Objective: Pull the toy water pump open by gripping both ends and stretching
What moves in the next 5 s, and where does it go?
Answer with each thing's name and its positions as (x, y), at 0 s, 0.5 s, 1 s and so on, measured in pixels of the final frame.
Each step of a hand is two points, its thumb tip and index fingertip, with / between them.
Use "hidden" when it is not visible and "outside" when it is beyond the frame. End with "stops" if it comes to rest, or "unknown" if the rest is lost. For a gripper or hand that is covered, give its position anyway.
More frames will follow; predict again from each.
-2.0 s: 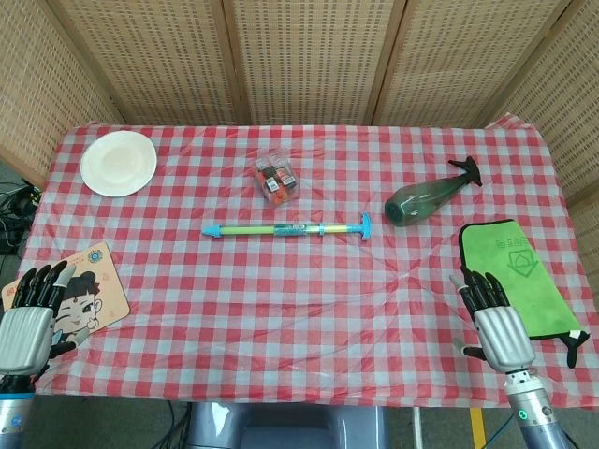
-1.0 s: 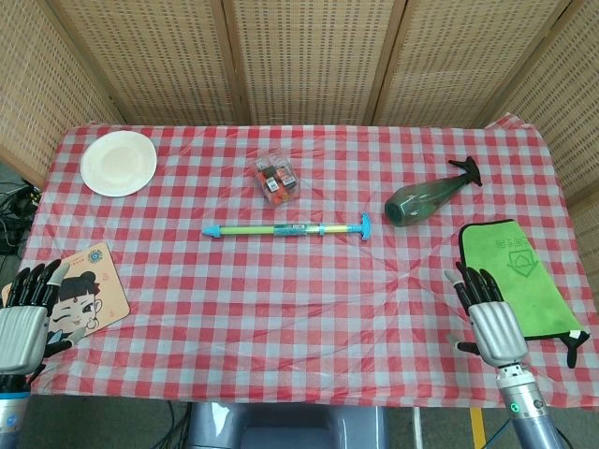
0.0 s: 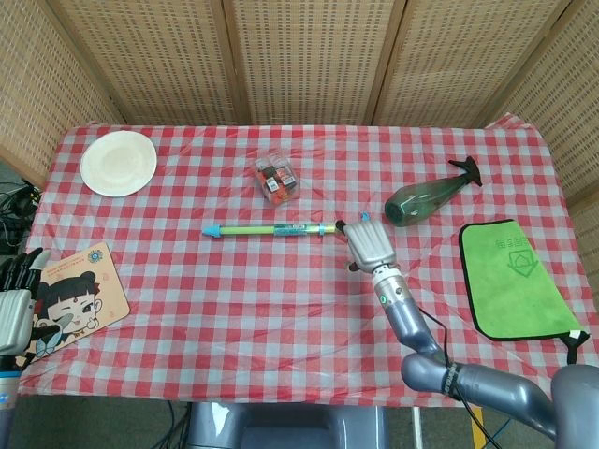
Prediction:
blue and green toy water pump: (287, 229) (287, 229) (287, 229) (287, 229) (287, 229) (288, 233) (278, 239) (275, 241) (275, 245) (271, 243) (267, 244)
left robot hand: (70, 317)/(49, 252) (70, 315)/(49, 250) (69, 314)/(49, 250) (69, 313)/(49, 249) (69, 313)/(49, 249) (69, 313)/(49, 249) (70, 313)/(50, 248) (75, 303)/(57, 236) (95, 273)/(86, 212) (126, 261)/(127, 229) (152, 250)/(155, 216)
right robot hand: (348, 261)/(338, 236) (345, 246)/(336, 223) (343, 239)/(337, 221) (343, 236)/(339, 223) (349, 236)/(344, 224) (350, 239)/(346, 228) (346, 241)/(340, 229) (349, 241)/(341, 228) (350, 245)/(343, 232) (347, 242)/(341, 230) (342, 243)/(335, 230)

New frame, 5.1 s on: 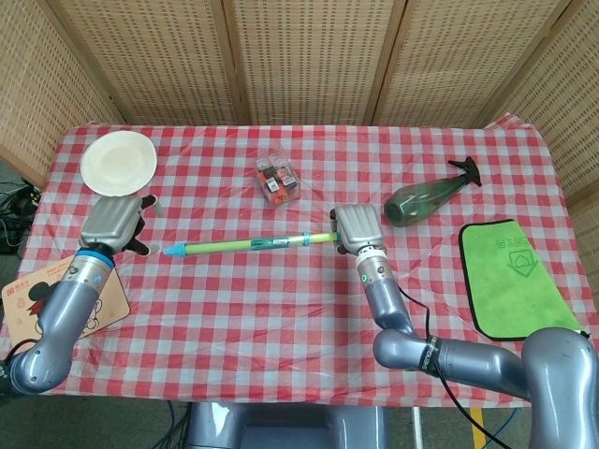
blue and green toy water pump: (266, 244) (264, 244) (263, 243) (262, 243) (262, 242) (261, 241) (262, 243) (264, 242) (267, 241) (277, 246) (283, 250)
left robot hand: (157, 248)/(160, 213) (171, 257)/(173, 225) (178, 262)/(181, 232) (181, 259)/(185, 236) (182, 255)/(185, 237) (166, 257)/(167, 239) (147, 263)/(146, 244) (135, 266)/(136, 247) (133, 266)/(134, 247) (139, 277)/(146, 231) (141, 280)/(147, 216)
right robot hand: (341, 243)/(334, 230) (339, 243)/(333, 231) (339, 242)/(332, 230) (340, 243)/(333, 230) (342, 243)/(336, 231) (360, 242)/(355, 228) (382, 240)/(379, 227) (398, 239)/(394, 226) (407, 238)/(404, 224) (411, 250)/(410, 208) (421, 259)/(417, 202)

